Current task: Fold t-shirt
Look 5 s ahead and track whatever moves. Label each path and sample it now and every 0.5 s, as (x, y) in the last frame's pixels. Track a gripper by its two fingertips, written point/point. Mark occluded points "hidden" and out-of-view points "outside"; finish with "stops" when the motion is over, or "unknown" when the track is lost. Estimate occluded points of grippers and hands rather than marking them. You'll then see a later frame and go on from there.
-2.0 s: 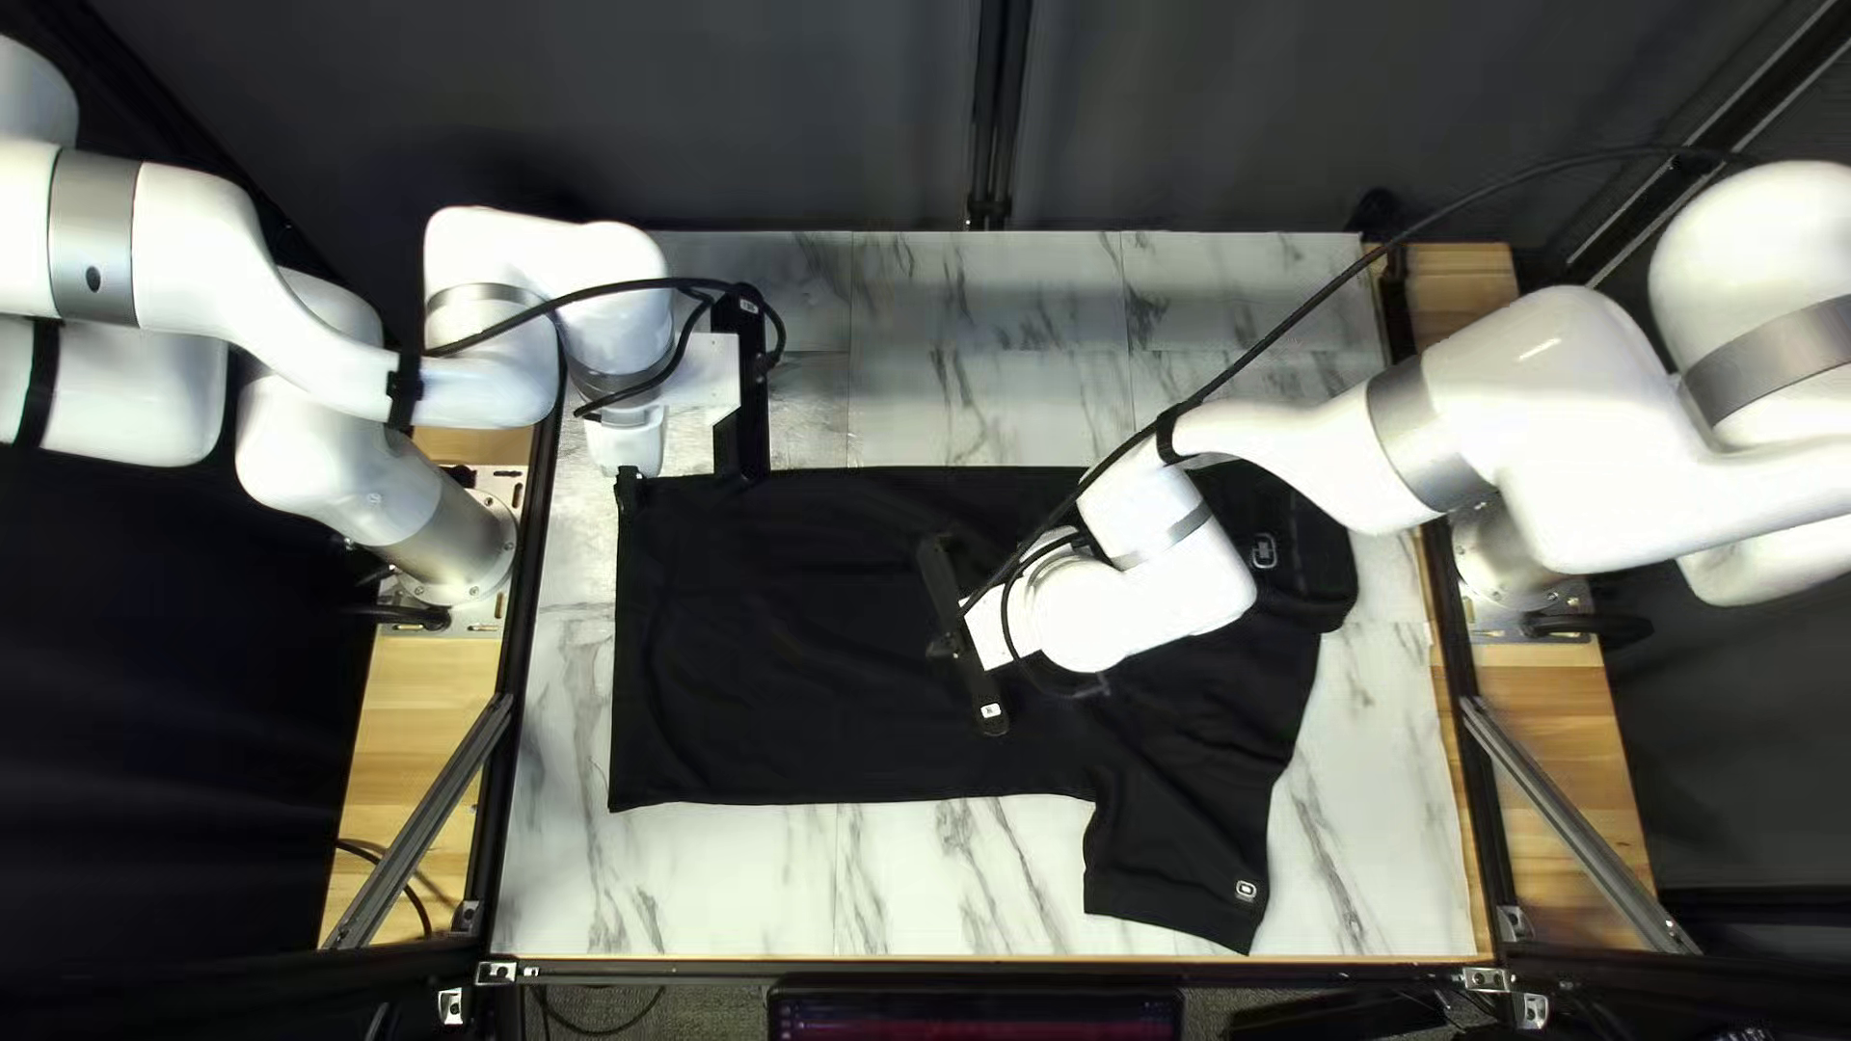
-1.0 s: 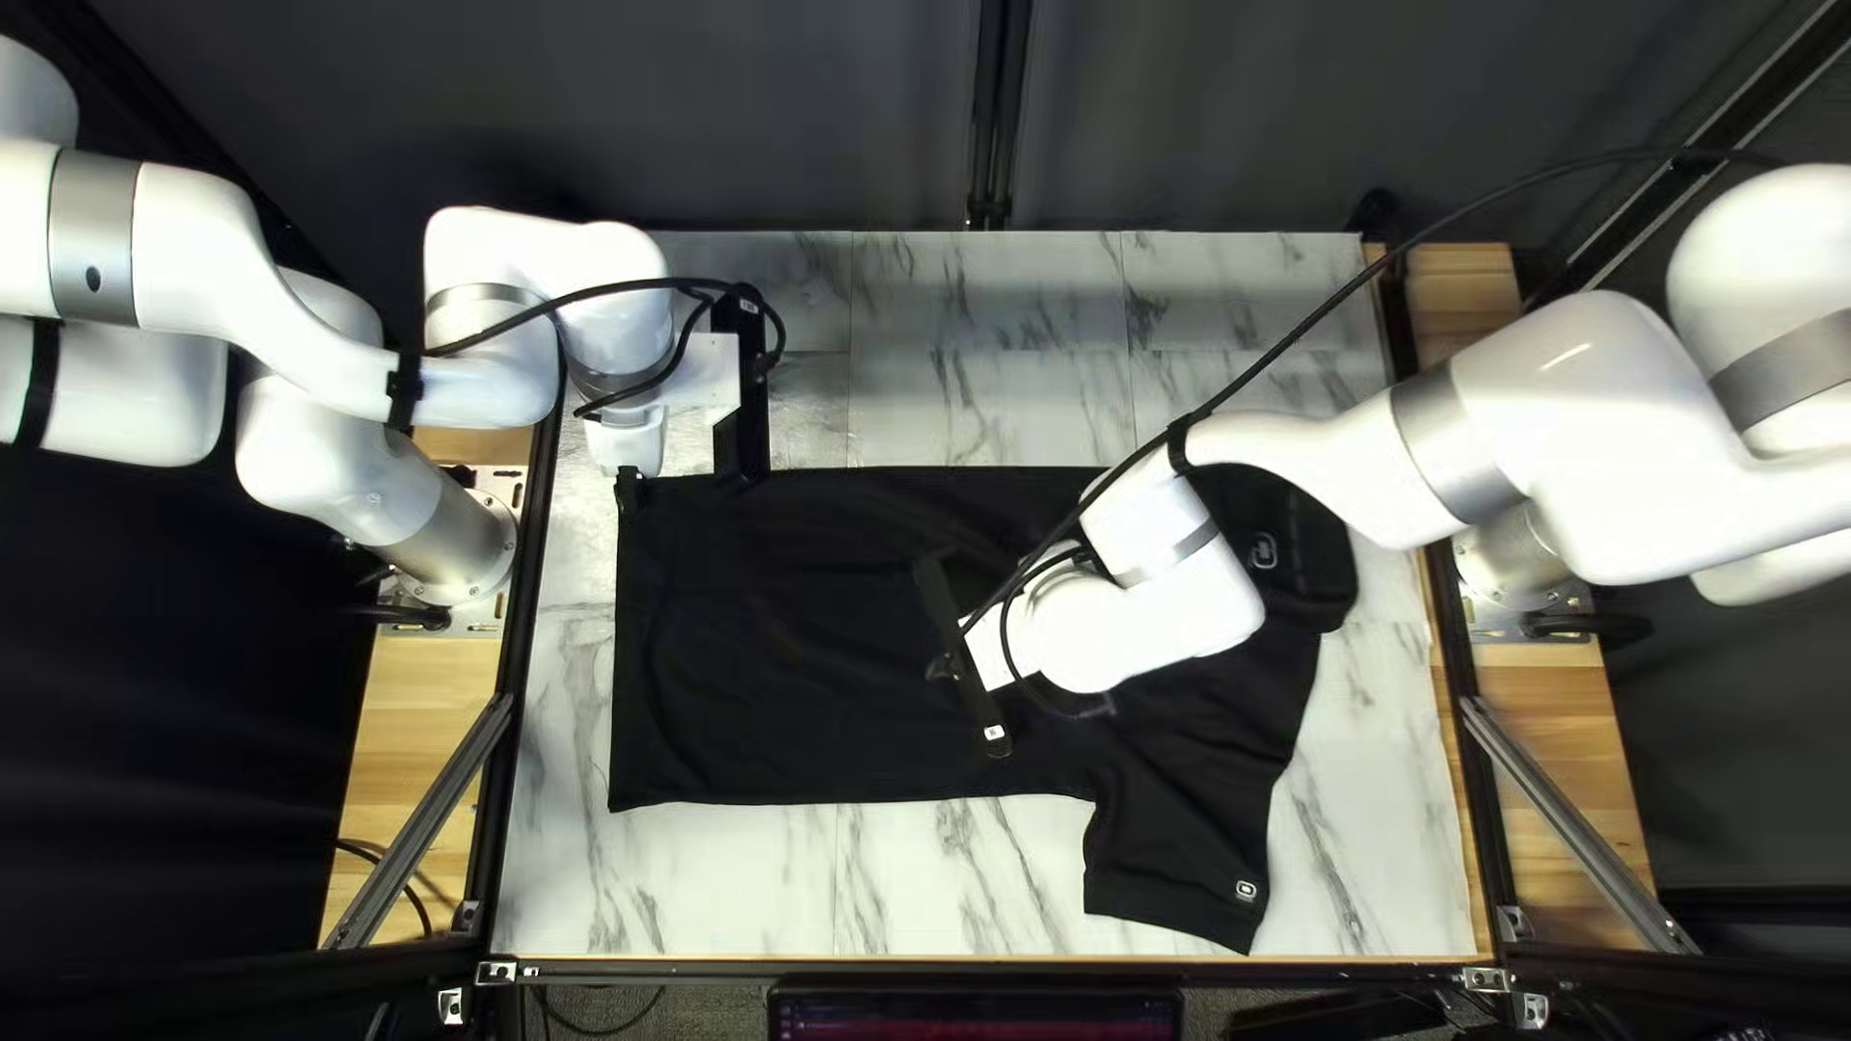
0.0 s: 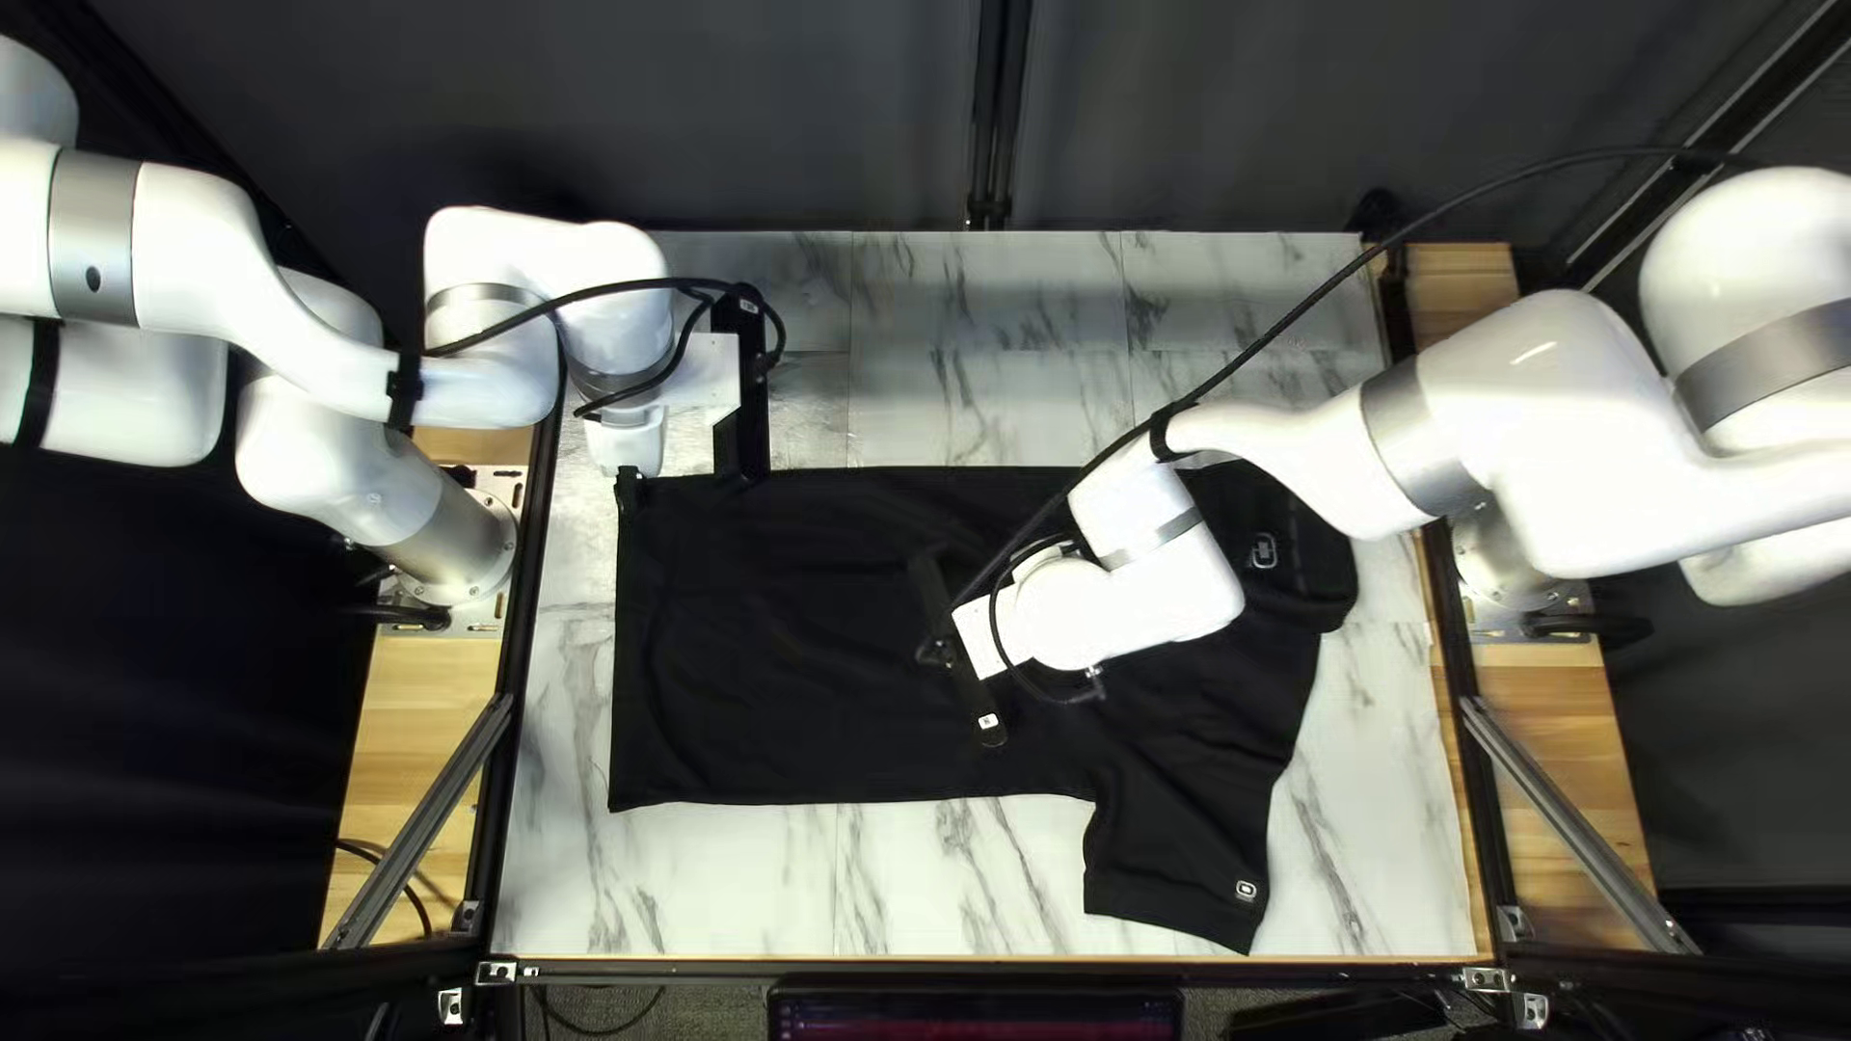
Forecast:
left gripper: (630, 503)/(630, 486) (630, 503)/(630, 486) (630, 503)/(630, 486) (630, 503)/(630, 486) (630, 503)/(630, 486) (630, 503)/(630, 486) (630, 503)/(630, 486) (633, 514)/(636, 455) (644, 559)/(647, 494) (656, 604)/(659, 536) (667, 650)/(670, 578)
right gripper: (1059, 573)/(1067, 590) (1065, 588)/(1071, 603) (1081, 607)/(1087, 621) (1080, 598)/(1095, 635) (1108, 533)/(1134, 595) (1194, 432)/(1220, 493) (1245, 294)/(1269, 355) stops

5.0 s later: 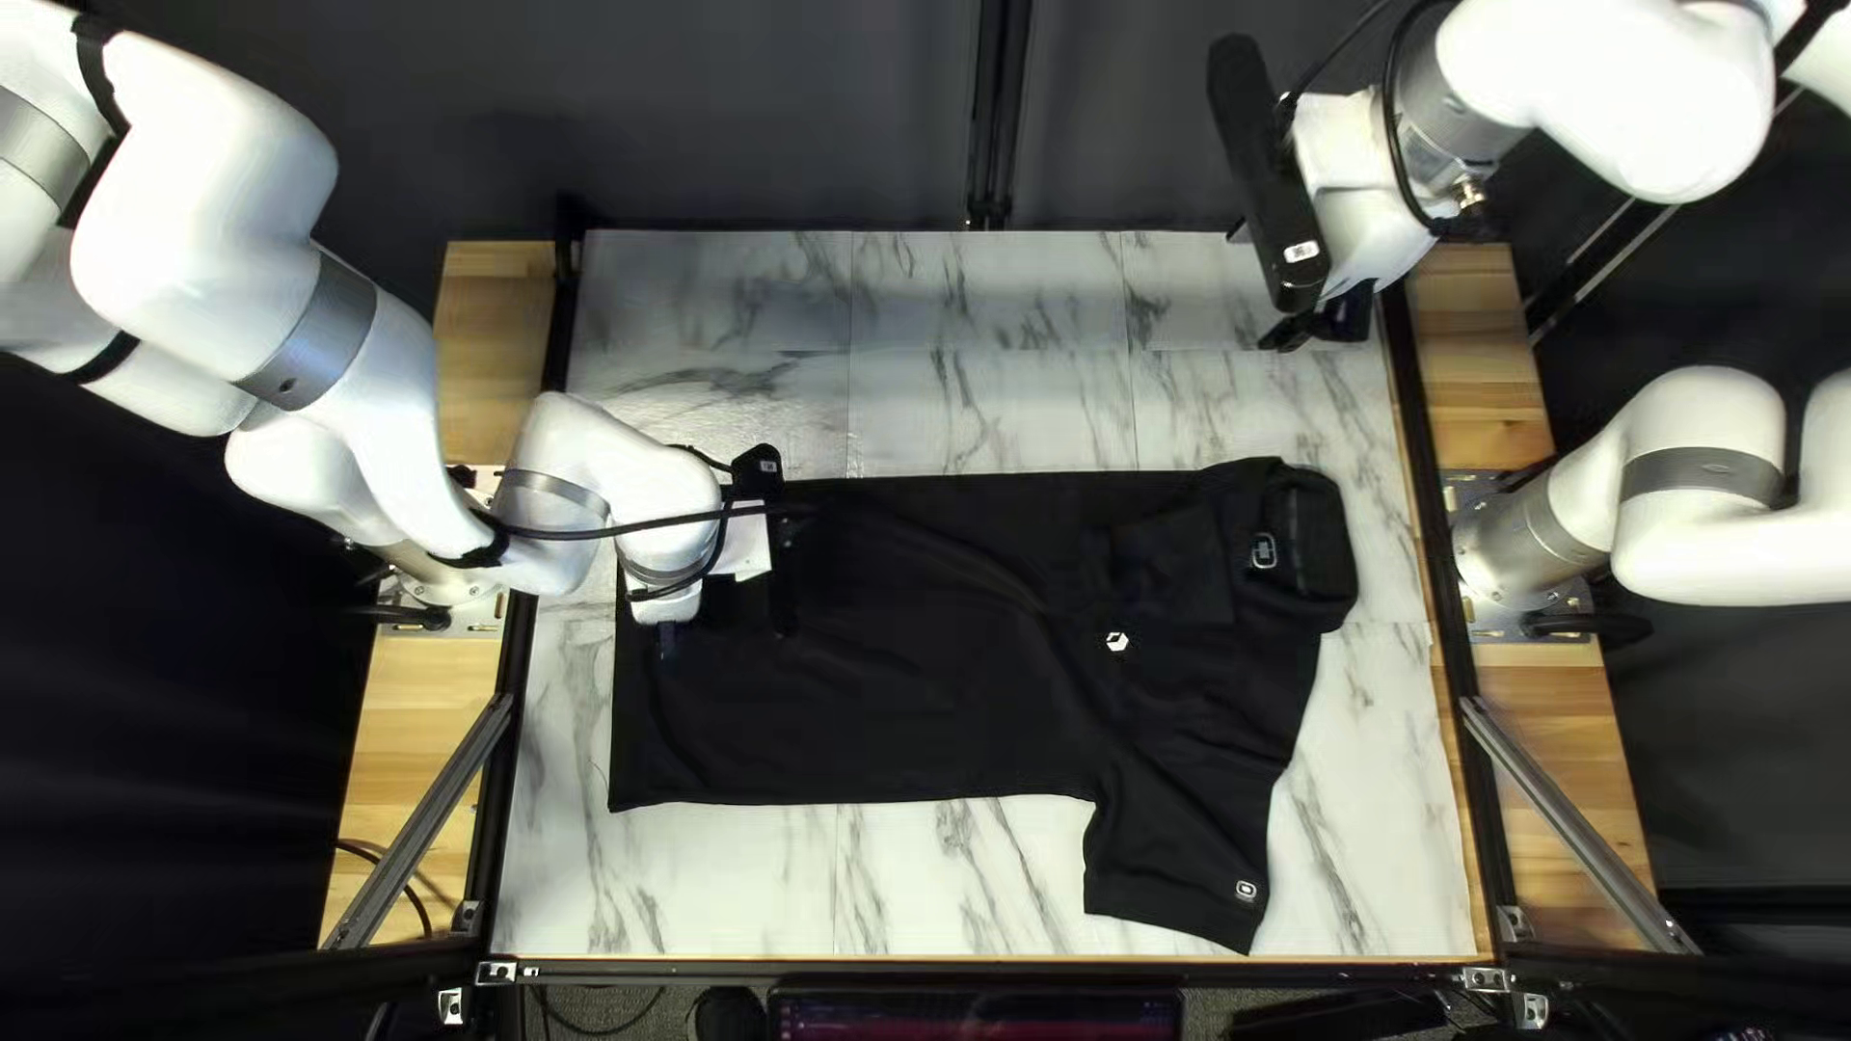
left gripper: (668, 654)/(671, 581) (669, 644)/(671, 590) (659, 615)/(659, 600) (654, 615)/(654, 589) (656, 638)/(656, 577) (653, 613)/(653, 585) (649, 612)/(649, 597) (652, 624)/(652, 594) (652, 640)/(652, 578) (648, 624)/(648, 587) (646, 610)/(646, 596)

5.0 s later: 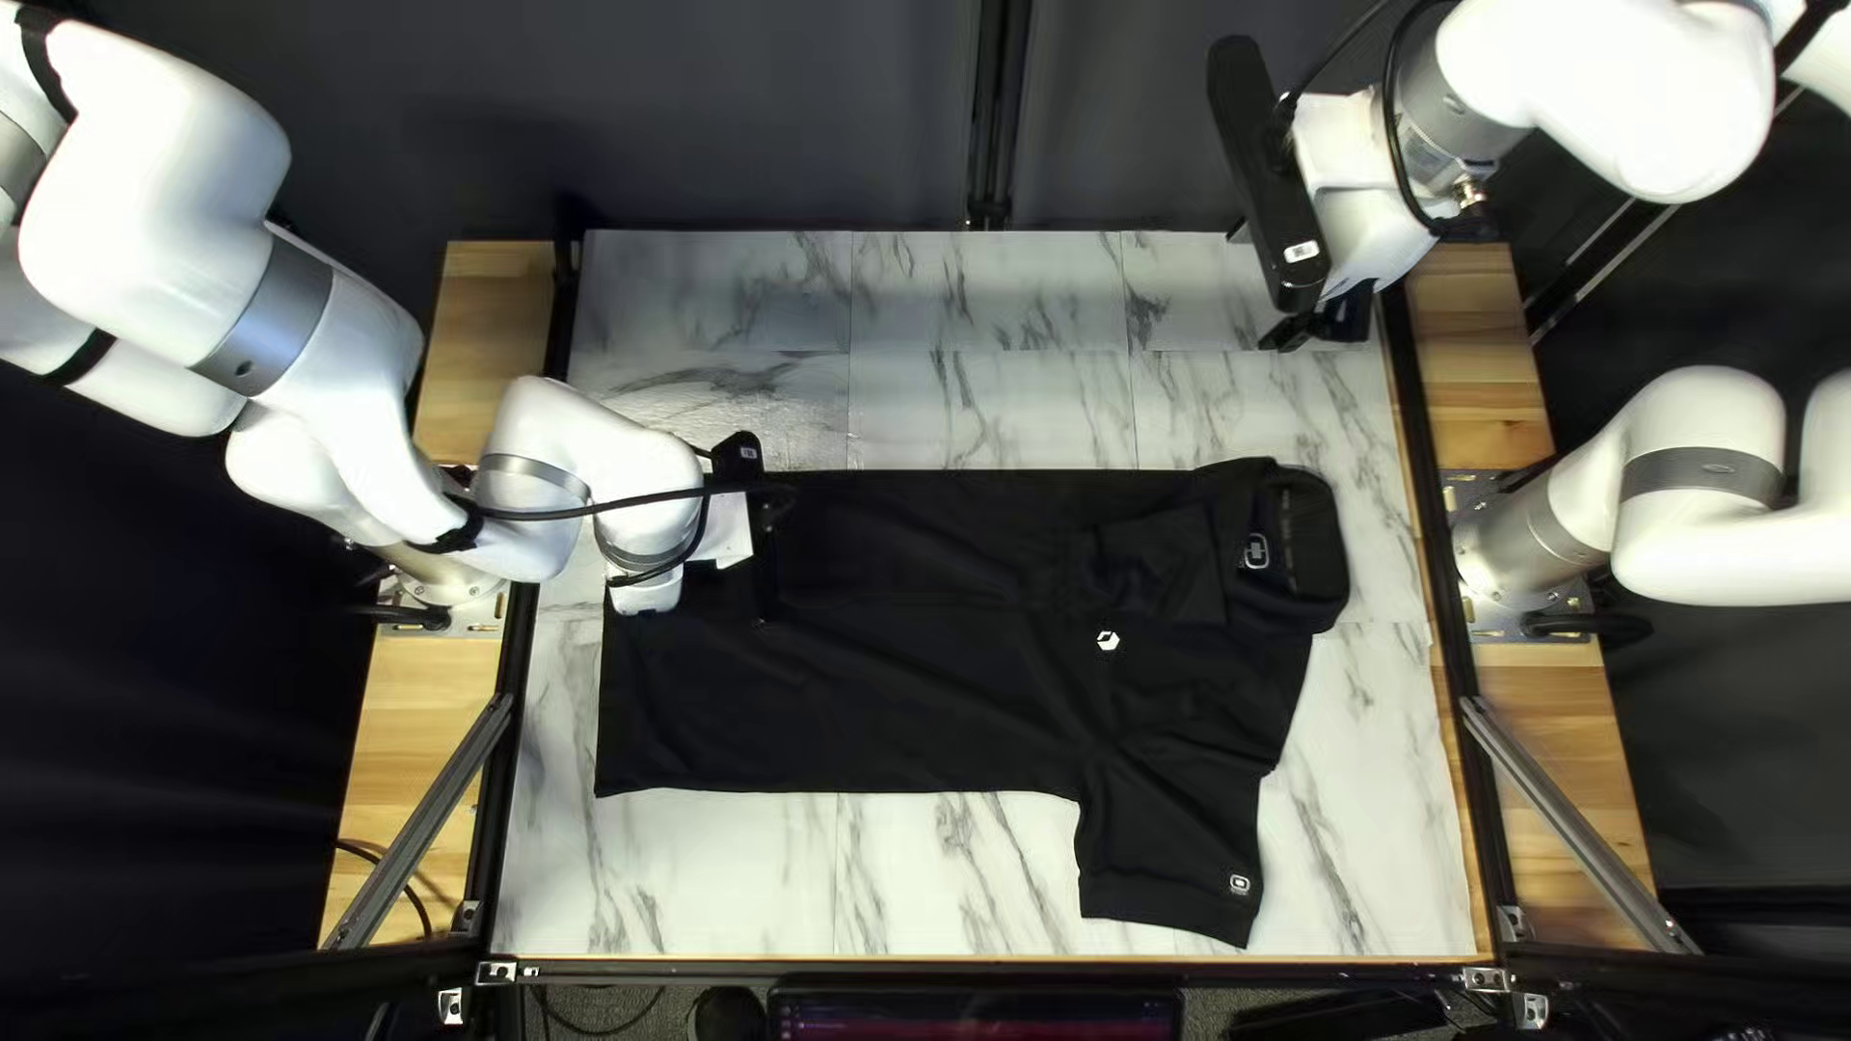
left gripper: (645, 610)/(645, 596) (654, 618)/(654, 592) (654, 645)/(654, 575) (651, 613)/(651, 590) (647, 606)/(647, 592) (643, 605)/(643, 590) (647, 621)/(647, 587) (660, 660)/(662, 592) (673, 730)/(676, 653) (673, 787)/(675, 709) (649, 873)/(654, 790)

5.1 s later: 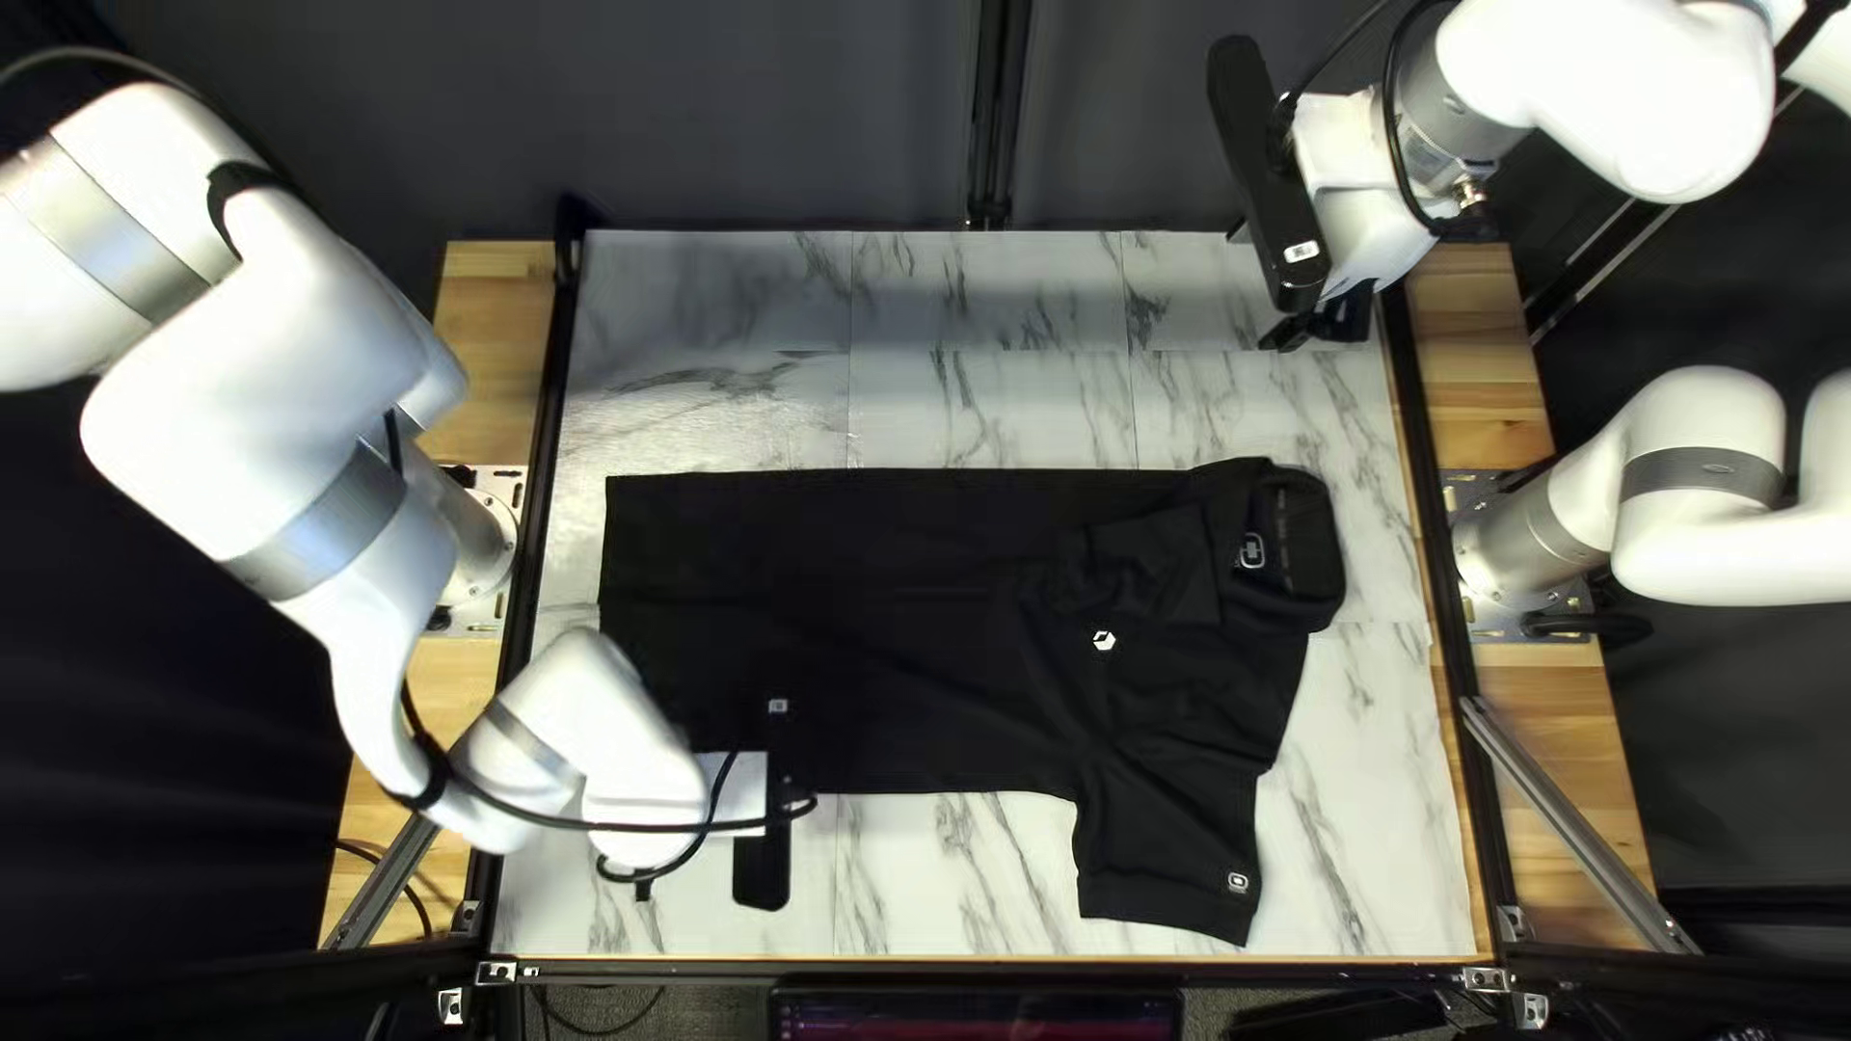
black t-shirt: (983, 656) (983, 656) (983, 659) (983, 661) (990, 653) (998, 643) (1002, 633) stops
left gripper: (642, 896)/(648, 813) (608, 894)/(617, 813) (604, 827)/(608, 795) (613, 811)/(616, 796) (609, 757)/(612, 743) (606, 688)/(609, 674) (609, 633)/(612, 619) (615, 603)/(618, 586) (623, 651)/(626, 598) (635, 702)/(638, 627) (621, 708)/(625, 631)

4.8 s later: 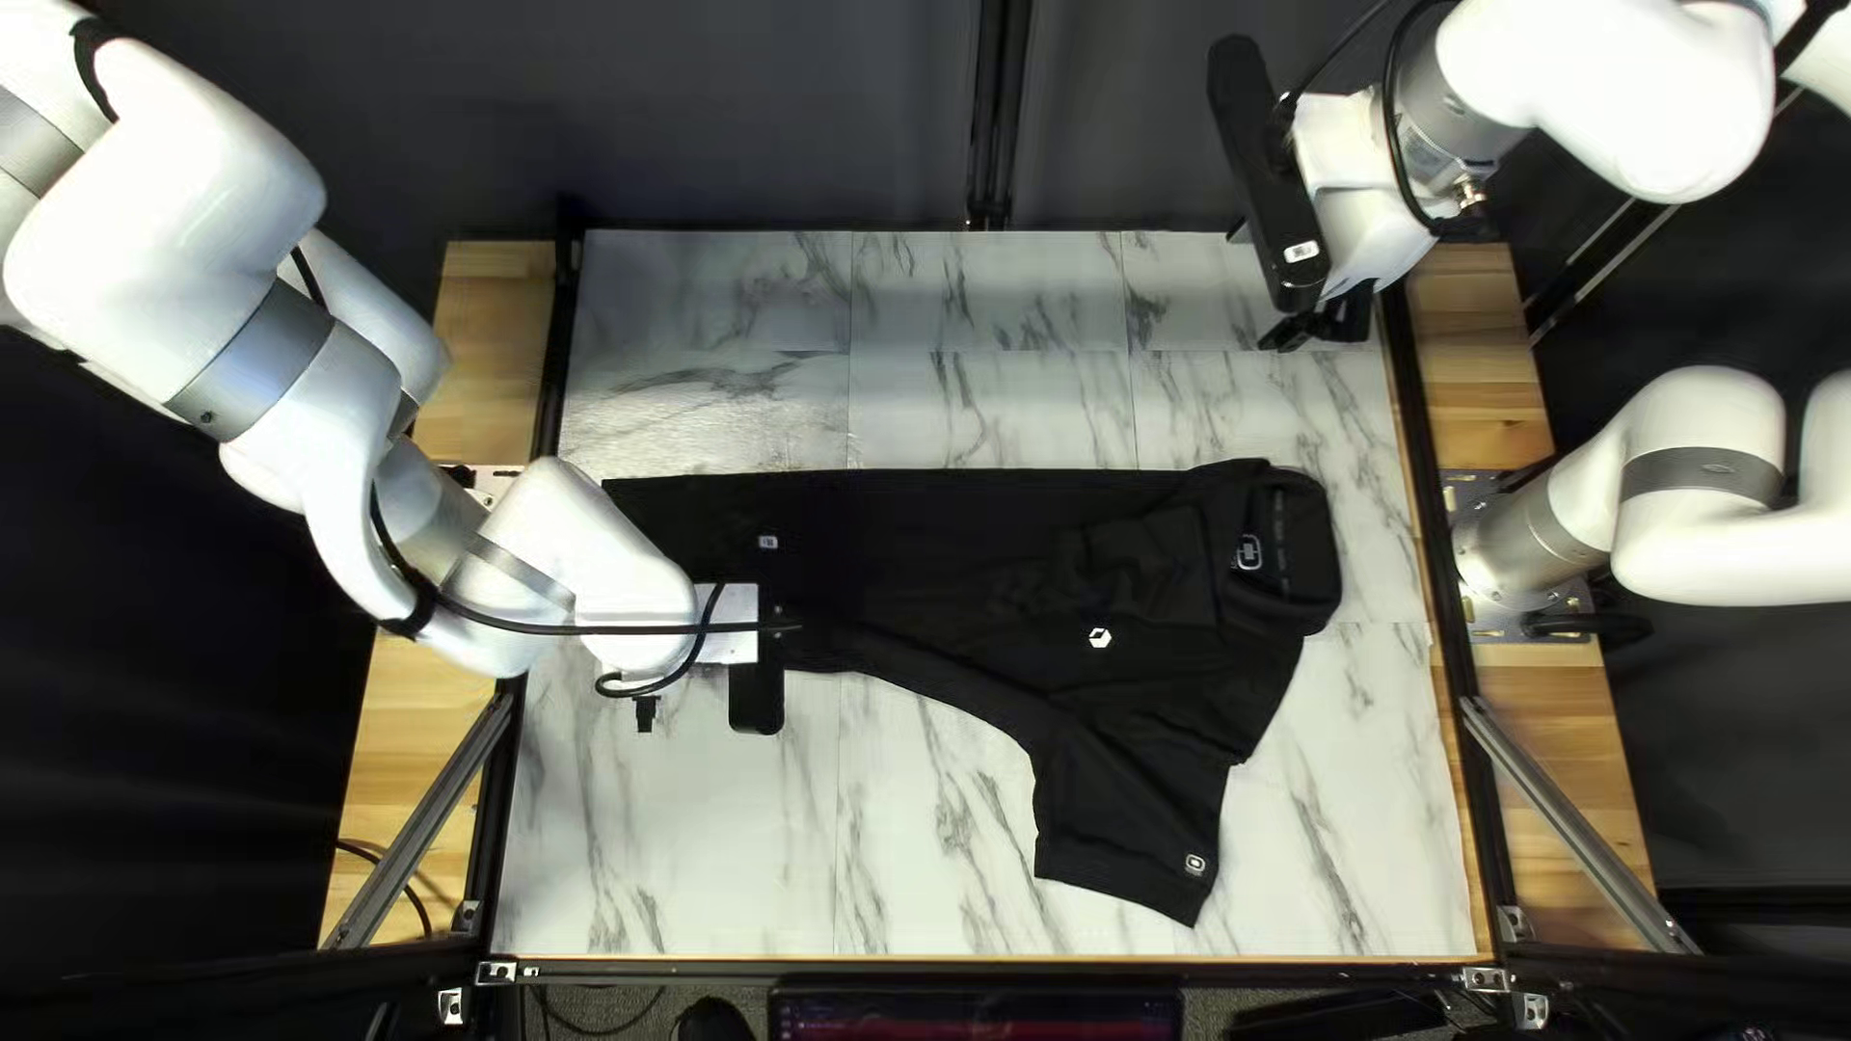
left gripper: (645, 729)/(648, 654) (582, 676)/(588, 595) (451, 578)/(463, 497) (532, 555)/(541, 474) stops
right gripper: (1249, 283)/(1273, 344) (1249, 283)/(1273, 344) (1249, 283)/(1273, 344) (1249, 283)/(1273, 344) (1249, 283)/(1273, 344) (1237, 358)/(1259, 425) (1209, 529)/(1229, 610) (1197, 595)/(1220, 675) (1190, 687)/(1217, 765) (1183, 754)/(1213, 832) (1203, 704)/(1234, 779)

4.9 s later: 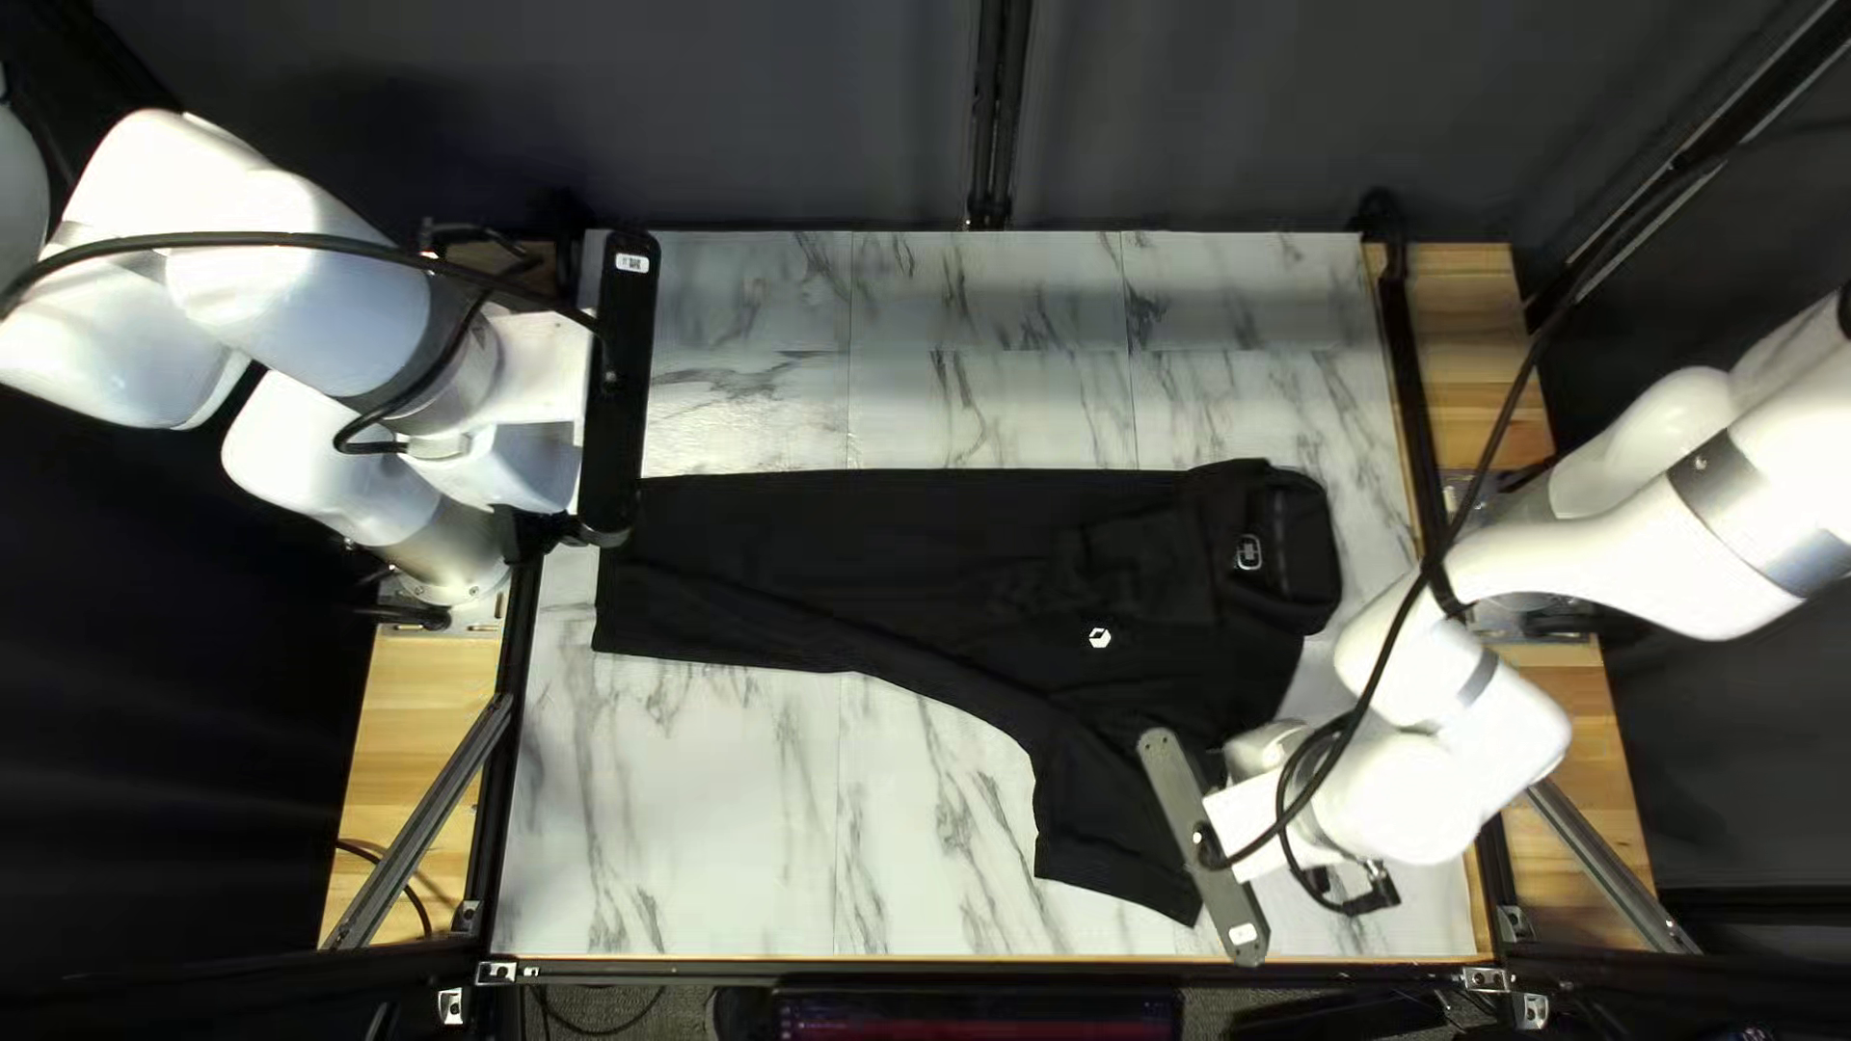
right gripper: (1200, 714)/(1232, 789) (1212, 674)/(1240, 746) (1216, 686)/(1234, 734) (1219, 698)/(1228, 721) (1234, 668)/(1240, 682) (1246, 613)/(1256, 639) (1199, 633)/(1217, 694) (1135, 708)/(1153, 785) (1106, 728)/(1123, 806) (1097, 723)/(1114, 799) (1089, 729)/(1106, 800)

